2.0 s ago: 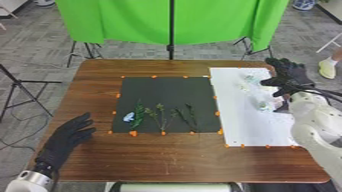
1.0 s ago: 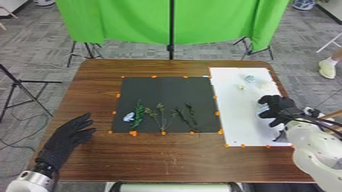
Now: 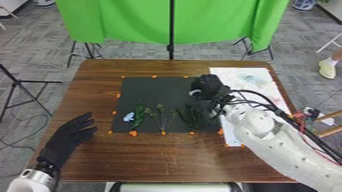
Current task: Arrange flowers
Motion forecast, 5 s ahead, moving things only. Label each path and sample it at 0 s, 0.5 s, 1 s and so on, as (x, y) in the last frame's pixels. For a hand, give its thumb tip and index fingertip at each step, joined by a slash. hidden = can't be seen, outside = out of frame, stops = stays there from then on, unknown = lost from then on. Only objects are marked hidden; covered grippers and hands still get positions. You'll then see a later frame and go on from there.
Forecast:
light blue flower: (196, 93) (141, 79) (134, 91) (136, 89) (140, 92) (145, 94) stops
left hand: (93, 135)/(97, 129) (98, 133)/(102, 126) (101, 132)/(105, 125) (102, 131)/(107, 124) (103, 130)/(108, 123) (103, 129)/(108, 123) (102, 130)/(107, 124) (101, 132)/(105, 125) (99, 133)/(103, 126) (97, 134)/(102, 127) (96, 134)/(100, 128)
right hand: (194, 98)/(192, 89) (142, 84)/(137, 76) (135, 94)/(129, 86) (136, 93)/(131, 83) (139, 94)/(133, 82) (139, 94)/(132, 80) (139, 89)/(130, 75) (181, 88)/(175, 73) (232, 87)/(233, 71) (284, 87)/(291, 69) (279, 101)/(285, 84)

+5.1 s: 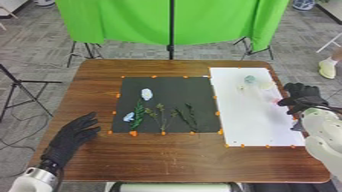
pink flower: (276, 101) (276, 101) (275, 101) (234, 89) (183, 88) (157, 97) (153, 99) (152, 100) (152, 102) (156, 108) (156, 107)
right hand: (278, 103)/(284, 87) (274, 105)/(277, 92) (273, 104)/(275, 96) (236, 92)/(235, 85) (186, 91)/(184, 83) (160, 100)/(157, 91) (155, 103)/(152, 92) (153, 104)/(150, 91) (152, 104)/(150, 90) (150, 102)/(150, 87) (184, 79)/(182, 59)

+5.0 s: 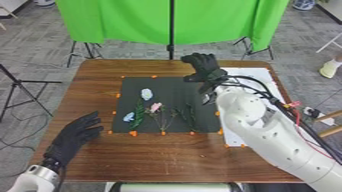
small white flower: (242, 87) (242, 87) (242, 87) (242, 87) (240, 87) (227, 87) (190, 95) (171, 106) (168, 108) (169, 107) (171, 105)
right hand: (184, 79)/(182, 59) (241, 86)/(244, 71) (244, 93)/(247, 81) (242, 90)/(245, 82) (240, 92)/(243, 84) (230, 90)/(231, 83) (194, 98)/(193, 90) (175, 107)/(172, 98) (172, 108)/(168, 97) (170, 108)/(166, 95) (181, 99)/(179, 85)

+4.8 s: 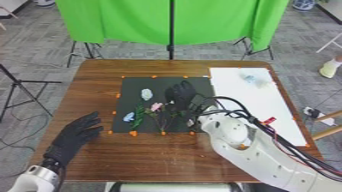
large white flower: (266, 85) (266, 85) (266, 85) (264, 86) (254, 88) (225, 83) (191, 88) (186, 94) (186, 94) (186, 96) (186, 97)
right hand: (168, 108)/(165, 94) (201, 86)/(200, 70) (257, 90)/(261, 73) (265, 94)/(268, 80) (258, 91)/(260, 83) (228, 87)/(231, 79) (196, 93)/(196, 84) (191, 98)/(189, 89) (191, 99)/(188, 88) (190, 101)/(187, 89) (197, 93)/(195, 78)

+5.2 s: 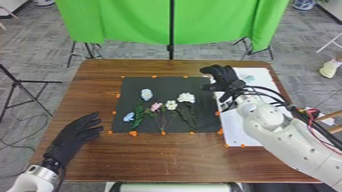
round blue-green flower: (250, 79) (250, 79) (251, 82) (248, 81) hidden hidden hidden (208, 109) (207, 109) (205, 110) (202, 111)
left hand: (99, 134)/(104, 127) (99, 134)/(103, 128) (99, 134)/(103, 128) (97, 132)/(100, 125) (94, 125)/(99, 120) (91, 115)/(92, 109) (88, 111)/(89, 105) (87, 110)/(88, 103) (87, 110)/(88, 102) stops
right hand: (202, 87)/(200, 70) (243, 87)/(242, 65) (248, 88)/(251, 78) (241, 84)/(244, 75) (233, 90)/(235, 77) (239, 91)/(241, 82) (234, 94)/(236, 86) (217, 103)/(215, 96) (215, 100)/(213, 90) (226, 87)/(225, 73) (236, 74)/(236, 55)

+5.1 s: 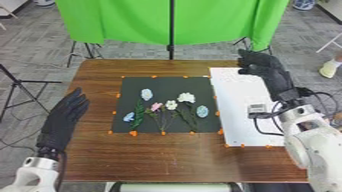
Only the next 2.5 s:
left hand: (87, 107)/(89, 101) (91, 112)/(90, 101) (96, 111)/(95, 102) (103, 113)/(103, 103) (112, 113)/(111, 103) (114, 113)/(116, 104)
right hand: (238, 71)/(239, 52) (239, 99)/(245, 88) (240, 99)/(246, 89) (239, 100)/(244, 90) (232, 100)/(237, 91) (231, 102)/(234, 93)

